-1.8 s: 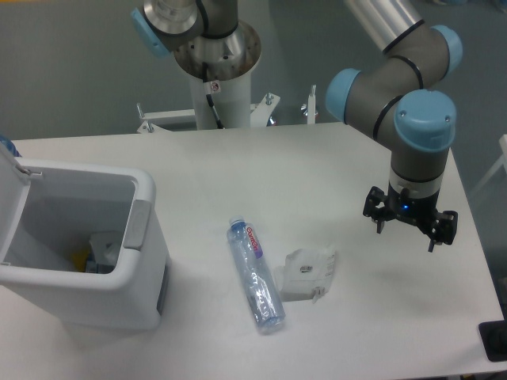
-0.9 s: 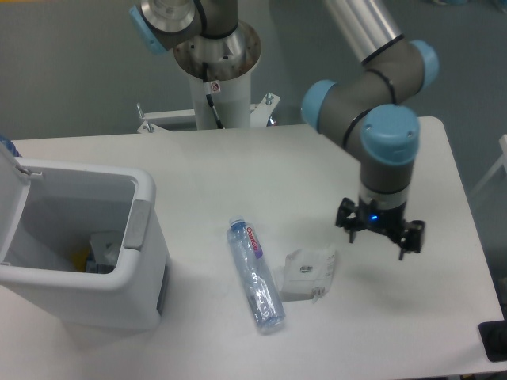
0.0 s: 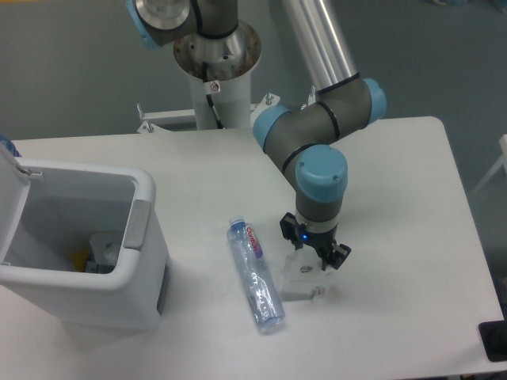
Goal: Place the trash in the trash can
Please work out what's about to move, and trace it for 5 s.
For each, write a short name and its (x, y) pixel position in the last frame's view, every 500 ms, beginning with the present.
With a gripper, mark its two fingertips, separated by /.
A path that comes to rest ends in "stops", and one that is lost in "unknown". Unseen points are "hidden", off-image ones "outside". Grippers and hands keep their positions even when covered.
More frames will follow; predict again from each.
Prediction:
white plastic wrapper: (307, 275) (303, 281) (297, 285) (263, 273) (159, 239) (71, 223) (100, 260) stops
gripper: (312, 261)/(308, 259) (319, 265)/(319, 265) (321, 270)/(321, 270) (288, 260)/(288, 260) (175, 214)/(175, 214) (100, 200)/(82, 188) (124, 203)/(67, 166) (209, 284)/(145, 259) (286, 309)/(232, 298) (290, 313)/(243, 309) (289, 315)/(244, 316)

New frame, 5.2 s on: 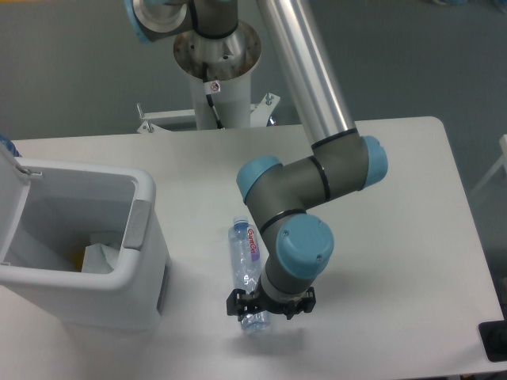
clear plastic bottle: (249, 277) (246, 275) (242, 275) (231, 276) (243, 291) (219, 276) (146, 244) (84, 231) (90, 231) (112, 226) (120, 224)
gripper: (287, 315)/(242, 317) (280, 317)/(237, 319) (266, 319)/(233, 320) (236, 322)/(227, 321) (249, 337)/(238, 337) (266, 303)/(251, 299) (167, 233)/(145, 220) (69, 258)/(49, 244) (78, 269)/(28, 228) (115, 259)/(55, 209) (294, 285)/(232, 263)

